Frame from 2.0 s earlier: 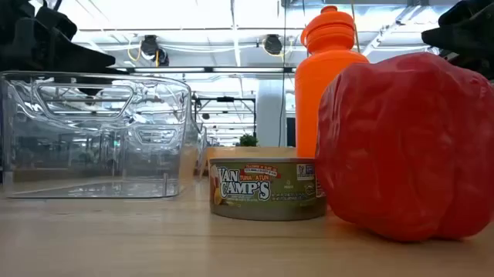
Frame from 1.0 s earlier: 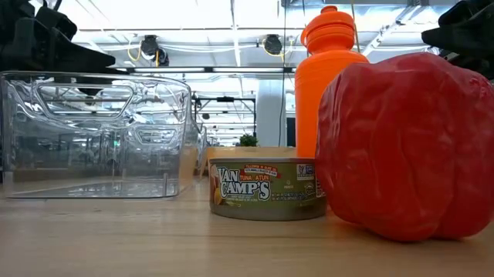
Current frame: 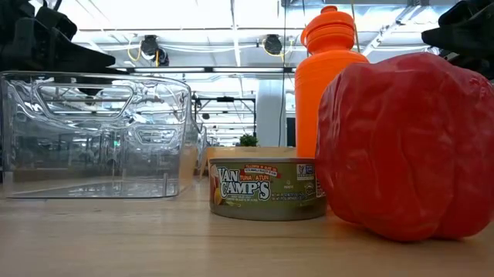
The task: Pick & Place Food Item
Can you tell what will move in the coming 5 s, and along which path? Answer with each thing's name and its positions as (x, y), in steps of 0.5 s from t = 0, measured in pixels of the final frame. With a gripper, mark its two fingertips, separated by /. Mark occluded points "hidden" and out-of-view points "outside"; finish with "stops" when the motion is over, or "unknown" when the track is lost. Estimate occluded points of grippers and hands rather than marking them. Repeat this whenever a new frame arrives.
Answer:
robot's right gripper: (422, 68)/(388, 89) (422, 67)/(388, 89) (422, 68)/(388, 89) (419, 41)/(387, 78) (421, 24)/(387, 65) (424, 23)/(390, 72) (405, 88)/(393, 104) (444, 138)/(435, 137) (460, 164)/(446, 161) (460, 162)/(446, 160) (430, 101)/(419, 112)

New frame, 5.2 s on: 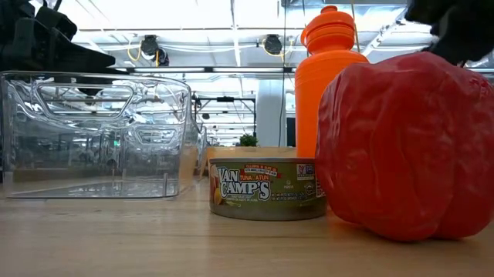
green pear: hidden hidden hidden (329, 15) (319, 29) (319, 34) (319, 29) (317, 21) hidden hidden hidden
robot's left gripper: (131, 76)/(116, 61) (131, 68)/(116, 49) (133, 54)/(120, 21) (189, 31)/(180, 4) (290, 19)/(295, 3) (302, 29)/(314, 21) (302, 26)/(315, 17) (310, 19)/(321, 3) (314, 16)/(319, 4) (303, 33)/(320, 13) (299, 30)/(308, 17)
robot's right gripper: (413, 79)/(400, 94) outside/(362, 11) outside/(353, 5) (332, 18)/(330, 24) (325, 28)/(321, 35) (327, 30)/(323, 38) (330, 24)/(323, 34) (328, 8)/(319, 22) (329, 4)/(318, 21) outside/(317, 17) (324, 63)/(327, 66)

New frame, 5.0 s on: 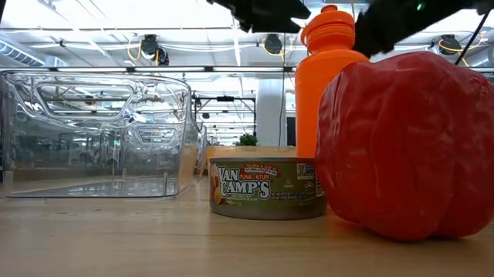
robot's left gripper: (299, 30)/(308, 17) (292, 46)/(301, 30) (291, 46)/(300, 32) (289, 50)/(298, 35) (290, 49)/(298, 35) (290, 50)/(299, 34) (289, 50)/(298, 36) (289, 51)/(298, 35) (289, 52)/(299, 35) (302, 28)/(310, 3) (321, 37)/(333, 17)
robot's right gripper: (324, 63)/(327, 66) (330, 144)/(324, 131) (323, 144)/(320, 137) (334, 84)/(330, 85) (383, 106)/(372, 109) (373, 126)/(363, 128) (369, 121)/(359, 123) (368, 122)/(365, 122) (352, 76)/(352, 76) (337, 17)/(337, 17) (328, 2)/(328, 2)

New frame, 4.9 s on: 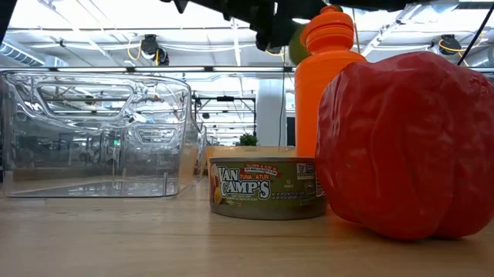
green pear: (311, 43) (317, 35) (328, 32) (321, 33) (246, 58) (184, 107) (172, 136) (167, 146) (162, 156) (158, 160) (157, 161)
robot's left gripper: (320, 37)/(332, 16) (327, 26)/(335, 7) (331, 16)/(335, 5) (318, 21)/(323, 12) (236, 44)/(241, 39) (182, 97)/(189, 96) (176, 126)/(184, 127) (173, 141)/(181, 141) (165, 146)/(173, 146) (157, 146)/(181, 146) (163, 133)/(186, 131)
robot's right gripper: (329, 4)/(329, 4) outside outside outside outside outside outside outside outside outside outside/(349, 5)

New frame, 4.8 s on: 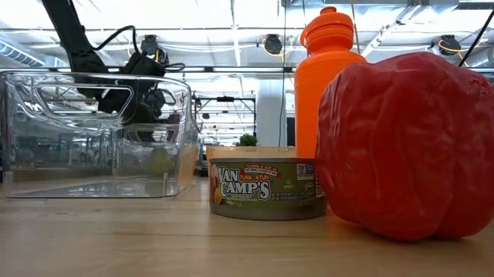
orange water bottle: (332, 108) (332, 108) (332, 108) (320, 107) stops
robot's left gripper: (159, 142)/(183, 142) (170, 111)/(192, 107) (173, 93)/(194, 85) (173, 93)/(194, 85) (173, 93)/(194, 85) (183, 91)/(201, 81) (223, 53)/(237, 41) (285, 58)/(298, 58) (312, 76)/(324, 83) (314, 77)/(321, 83) (319, 79)/(321, 81)
robot's right gripper: outside (355, 54)/(350, 52) (340, 142)/(337, 126) (330, 166)/(323, 145) (325, 174)/(319, 153) (325, 157)/(321, 142) (320, 115)/(319, 108) (315, 107)/(316, 103) stops

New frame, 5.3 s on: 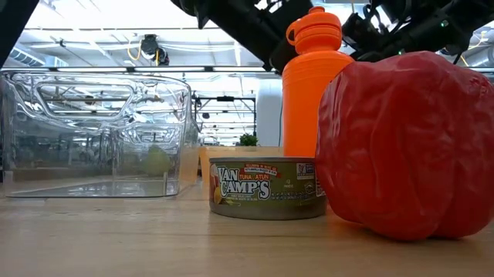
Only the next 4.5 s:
robot's left gripper: (318, 85)/(319, 85) (319, 89)/(319, 89) (308, 66)/(308, 66) (298, 69)/(301, 70) (289, 82)/(304, 78) (288, 83)/(302, 82) (288, 83)/(303, 81) (289, 83)/(303, 81) (289, 83)/(304, 80) (298, 71)/(314, 66)
robot's right gripper: (315, 106)/(314, 103) (315, 106)/(314, 103) (314, 103)/(313, 101) (313, 100)/(312, 98) (315, 120)/(322, 118) (326, 137)/(341, 133) (327, 160)/(342, 153) (330, 163)/(345, 161) (324, 135)/(336, 137) (321, 29)/(321, 47)

